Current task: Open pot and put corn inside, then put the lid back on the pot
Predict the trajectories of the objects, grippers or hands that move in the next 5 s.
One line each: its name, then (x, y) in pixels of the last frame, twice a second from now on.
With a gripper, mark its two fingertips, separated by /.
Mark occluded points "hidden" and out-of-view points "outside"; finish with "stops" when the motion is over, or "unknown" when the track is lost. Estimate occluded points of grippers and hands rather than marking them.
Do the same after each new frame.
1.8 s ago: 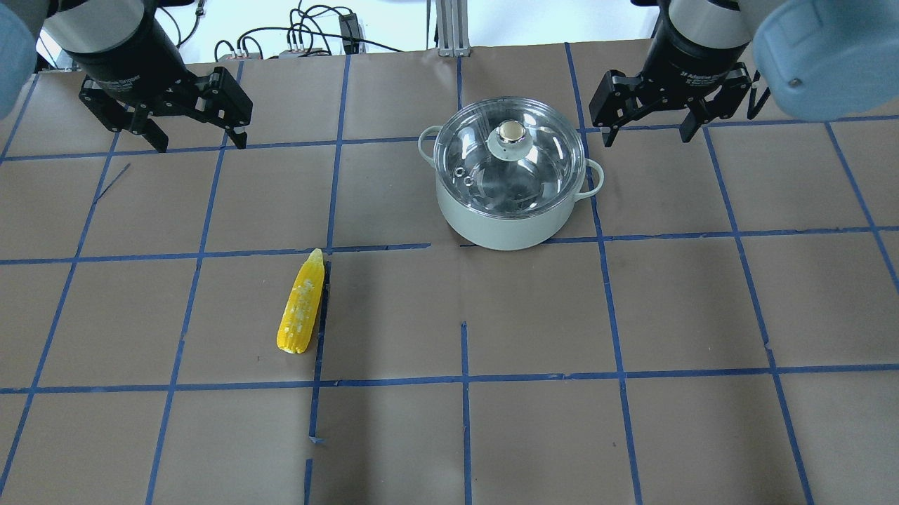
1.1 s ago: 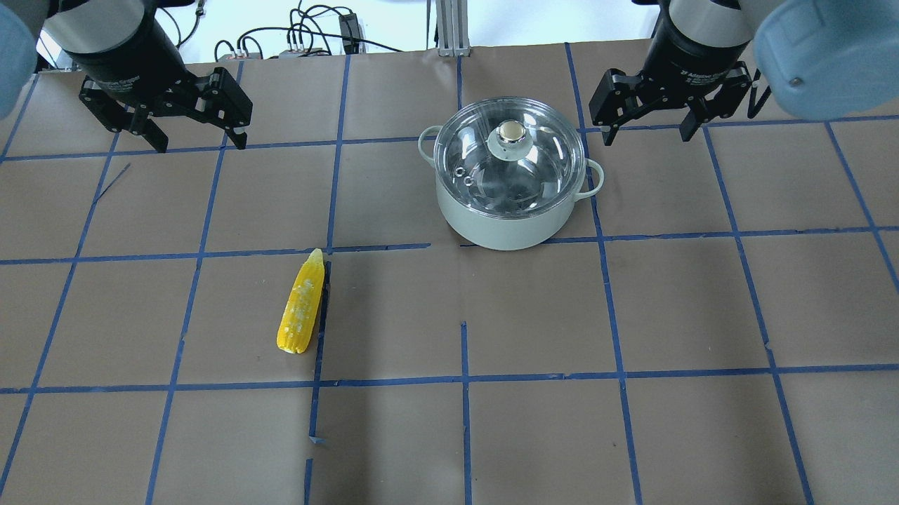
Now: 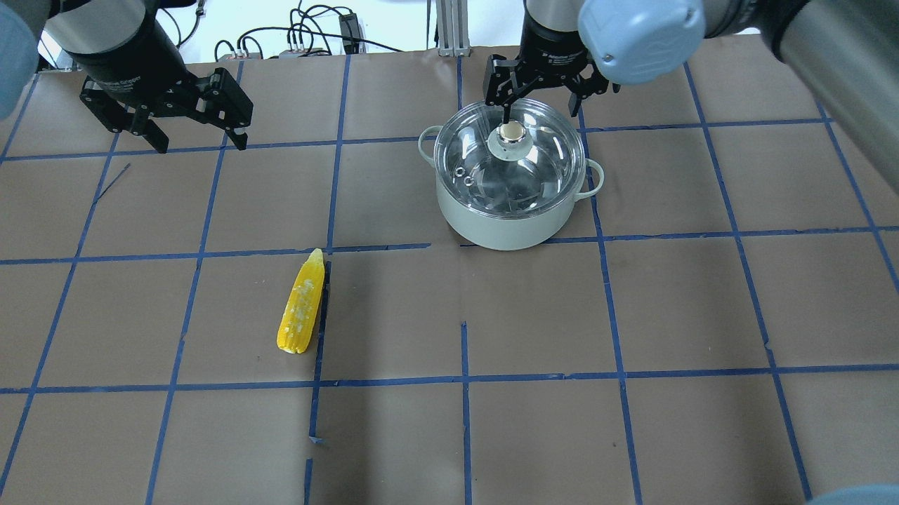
glass pot lid: (508, 156) (508, 156) (508, 156) (508, 156) (508, 156) (538, 147) (571, 137) (606, 131) (644, 150) (649, 169) (650, 172)
robot's left gripper: (168, 146)/(241, 143) (168, 146)/(241, 143) (168, 146)/(241, 143) (167, 147)/(240, 144) (167, 146)/(240, 143) (166, 145)/(240, 142) (164, 146)/(238, 143) (185, 168)/(254, 166) (223, 239)/(281, 242) (259, 293)/(310, 297) (270, 312)/(319, 316)
robot's right gripper: (508, 120)/(569, 114) (486, 125)/(543, 121) (483, 130)/(537, 126) (484, 133)/(533, 129) (494, 135)/(524, 132) (500, 129)/(529, 127) (522, 114)/(553, 111) (597, 97)/(632, 96) (629, 117)/(667, 117) (632, 139)/(670, 138) (633, 140)/(670, 139)

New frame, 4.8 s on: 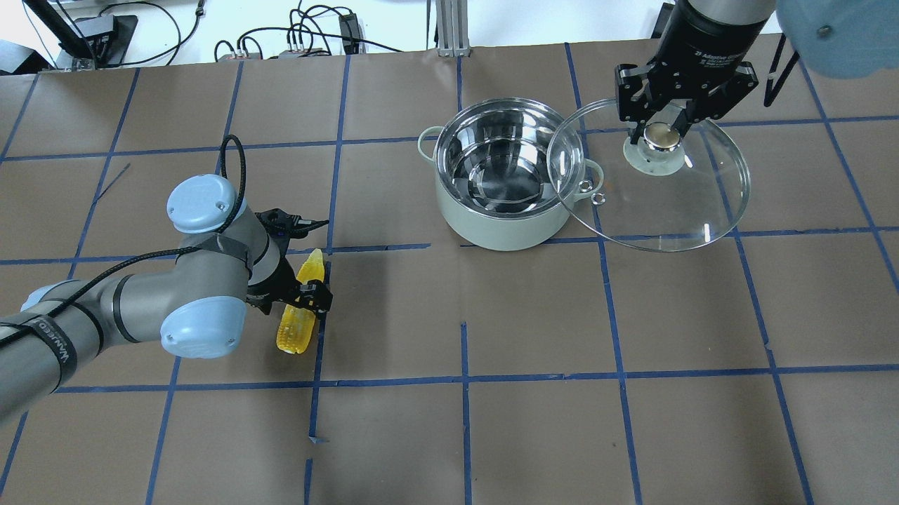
glass pot lid: (650, 173) (650, 172) (650, 171) (650, 172) (648, 172) (647, 171) (652, 171) (657, 170) (660, 170) (658, 165) (621, 156)
yellow corn cob: (301, 302) (296, 282) (292, 262) (302, 207) (358, 153) (428, 147) (453, 152) (477, 157) (494, 166) (494, 174) (493, 174)
robot's left gripper: (269, 307)/(318, 311) (272, 314)/(317, 318) (282, 299)/(303, 301) (283, 218)/(298, 219) (347, 159)/(363, 157) (442, 147)/(457, 145) (479, 150)/(493, 148) (484, 161)/(500, 159) (469, 159)/(514, 154) (456, 143)/(510, 136) (360, 106)/(419, 100)
robot's right gripper: (633, 140)/(670, 139) (633, 139)/(671, 139) (633, 139)/(671, 139) (634, 138)/(671, 138) (632, 138)/(670, 138) (630, 137)/(667, 138) (634, 137)/(671, 137) (646, 135)/(683, 136) (645, 135)/(683, 137) (644, 132)/(681, 133) (628, 119)/(667, 119)

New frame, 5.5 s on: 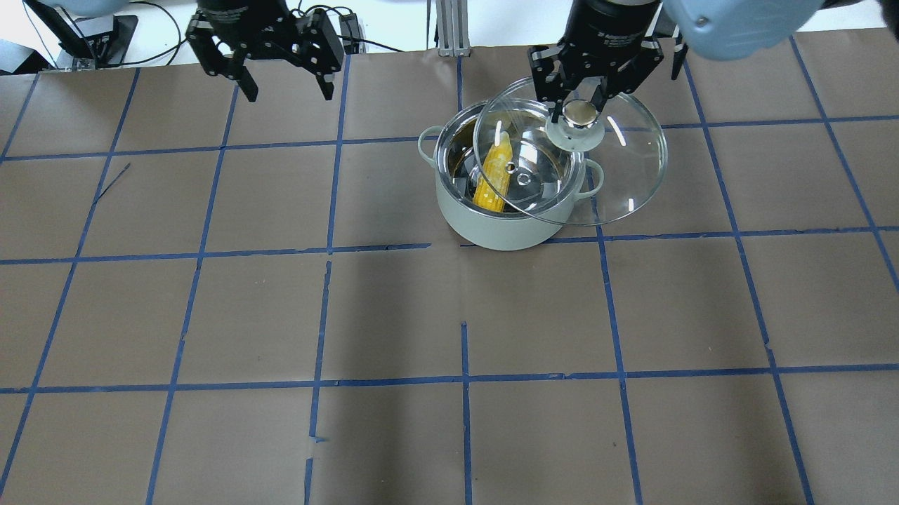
glass pot lid: (570, 149) (522, 152) (512, 154) stops
robot's left gripper: (254, 96)/(324, 95) (180, 128)/(254, 129) (164, 164)/(239, 164) (160, 168)/(235, 167) (163, 162)/(238, 158) (162, 165)/(236, 159) (161, 168)/(236, 163) stops
robot's right gripper: (553, 118)/(589, 115) (506, 126)/(537, 123) (498, 132)/(527, 129) stops

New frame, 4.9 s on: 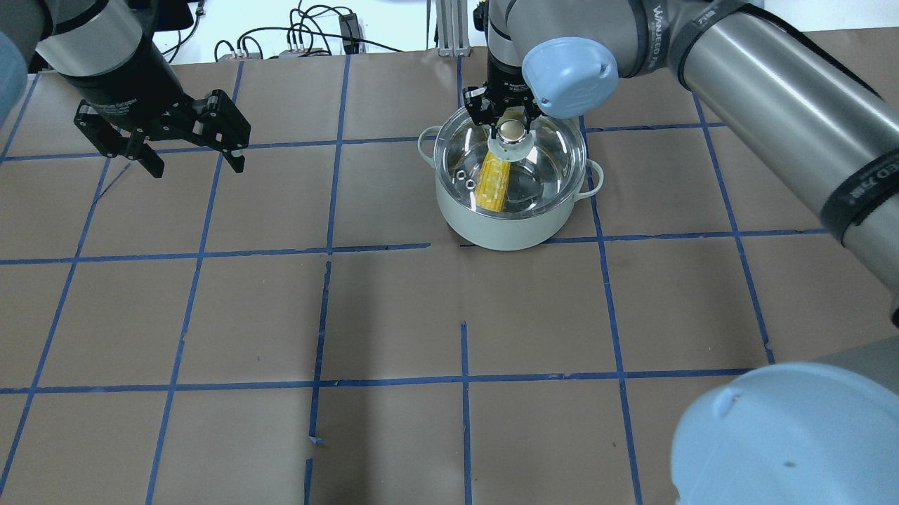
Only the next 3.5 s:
robot's right gripper: (496, 134)/(524, 131) (495, 134)/(523, 131) (494, 132)/(522, 128) (493, 132)/(523, 128) (490, 113)/(524, 109) (505, 82)/(554, 76) (587, 82)/(657, 75) (628, 123)/(701, 119)

